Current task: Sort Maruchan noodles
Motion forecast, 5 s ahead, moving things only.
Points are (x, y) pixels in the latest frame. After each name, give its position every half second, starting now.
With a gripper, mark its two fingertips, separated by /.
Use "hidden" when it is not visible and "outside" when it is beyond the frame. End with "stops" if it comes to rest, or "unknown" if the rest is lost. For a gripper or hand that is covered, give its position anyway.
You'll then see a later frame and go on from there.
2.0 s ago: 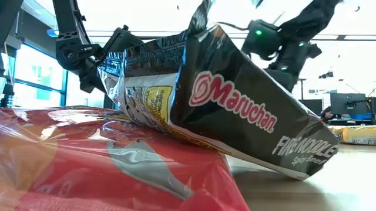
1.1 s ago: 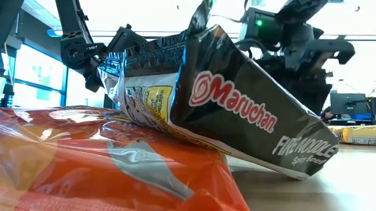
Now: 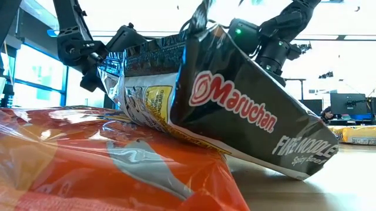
robot's left gripper: (175, 135)/(177, 124) (183, 133)/(183, 128) (185, 128)/(185, 127) (192, 103)/(192, 103) (194, 76)/(194, 76) (185, 50)/(185, 50) (191, 89)/(192, 79) (199, 116)/(196, 103) (192, 117)/(191, 112) (202, 127)/(199, 121) (204, 129)/(202, 127)
robot's right gripper: (233, 133)/(233, 133) (228, 130)/(228, 130) (238, 119)/(237, 121) (233, 107)/(233, 116) (233, 81)/(227, 100) (225, 76)/(218, 93) (221, 74)/(213, 90) (221, 76)/(214, 91) (243, 107)/(239, 126) (244, 128)/(244, 133) (244, 127)/(242, 131)

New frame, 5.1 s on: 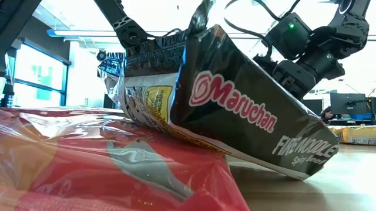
robot's left gripper: (203, 128)/(202, 127) (203, 115)/(203, 115) (203, 103)/(203, 103) (203, 104)/(203, 104) (203, 104)/(203, 104) (201, 90)/(201, 89) (180, 93)/(177, 79) (174, 99)/(172, 80) (164, 95)/(159, 80) (149, 103)/(144, 93) (147, 101)/(145, 97)
robot's right gripper: (244, 127)/(242, 131) (250, 125)/(249, 133) (235, 105)/(239, 126) (220, 108)/(223, 132) (205, 107)/(206, 128) (202, 114)/(202, 121) (199, 109)/(198, 114) (185, 105)/(184, 108) (174, 100)/(173, 102) (166, 94)/(166, 96) (166, 90)/(168, 93)

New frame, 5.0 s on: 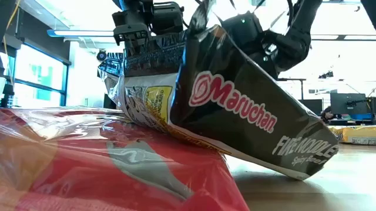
robot's left gripper: (147, 101)/(145, 97) (152, 78)/(154, 75) (148, 85)/(152, 84) (138, 102)/(142, 103) (137, 105)/(142, 105) (134, 109)/(138, 110) (131, 107)/(139, 109) (129, 94)/(136, 97) (152, 106)/(152, 107) (146, 121)/(146, 121) (137, 119)/(137, 119)
robot's right gripper: (166, 90)/(168, 93) (200, 85)/(202, 86) (213, 96)/(213, 96) (215, 99)/(215, 99) stops

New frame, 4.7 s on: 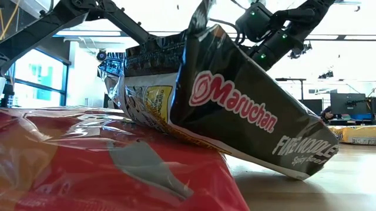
robot's left gripper: (142, 120)/(142, 120) (139, 114)/(139, 114) (171, 83)/(171, 83) (182, 74)/(182, 74) (180, 88)/(180, 88) (180, 87)/(180, 87) (180, 88)/(180, 88) (178, 94)/(178, 94) (179, 100)/(179, 100) (176, 115)/(178, 111) (169, 126)/(175, 119)
robot's right gripper: (216, 100)/(216, 100) (218, 102)/(218, 102) (216, 98)/(216, 98) (222, 102)/(222, 102) (229, 106)/(229, 106) (226, 124)/(226, 124) (216, 123)/(216, 123) (220, 113)/(220, 113) (213, 128)/(213, 128) (194, 113)/(194, 113) (194, 107)/(194, 107)

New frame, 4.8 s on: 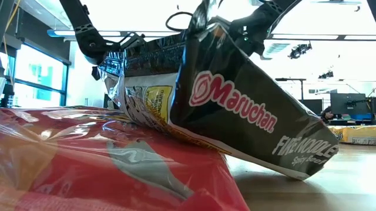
robot's left gripper: (168, 127)/(173, 121) (167, 131)/(172, 126) (177, 133)/(178, 130) (187, 116)/(187, 116) (196, 100)/(196, 100) (205, 88)/(205, 88) (207, 87)/(207, 87) (182, 128)/(182, 126) (169, 136)/(172, 137) (183, 140)/(185, 138) (197, 125)/(197, 125)
robot's right gripper: (193, 106)/(193, 106) (195, 108)/(195, 108) (198, 110)/(198, 110) (205, 114)/(208, 112) (201, 96)/(213, 91) (200, 105)/(219, 102) (200, 108)/(219, 106) (214, 133)/(216, 126) (218, 112)/(219, 107) (214, 109)/(215, 105) (217, 116)/(219, 111)

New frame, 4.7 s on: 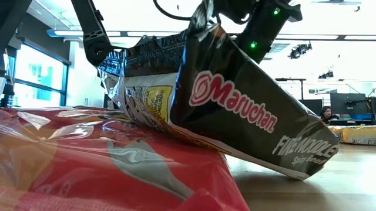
yellow noodle packet: hidden hidden hidden hidden hidden hidden hidden hidden (111, 56) (34, 23) hidden
robot's left gripper: (187, 137)/(188, 137) (203, 113)/(203, 113) (205, 107)/(205, 107) (205, 104)/(205, 104) (190, 85)/(190, 83) (171, 77)/(168, 76) (164, 84)/(160, 85) (159, 76)/(156, 75) (122, 47)/(116, 44) outside outside
robot's right gripper: (214, 110)/(216, 106) (216, 121)/(221, 112) (216, 131)/(220, 113) (213, 125)/(215, 117) (209, 118)/(211, 113) (179, 97)/(182, 96) (168, 87)/(170, 87) (164, 82)/(167, 83) (179, 57)/(180, 59) (187, 68)/(188, 68) (187, 69)/(188, 70)

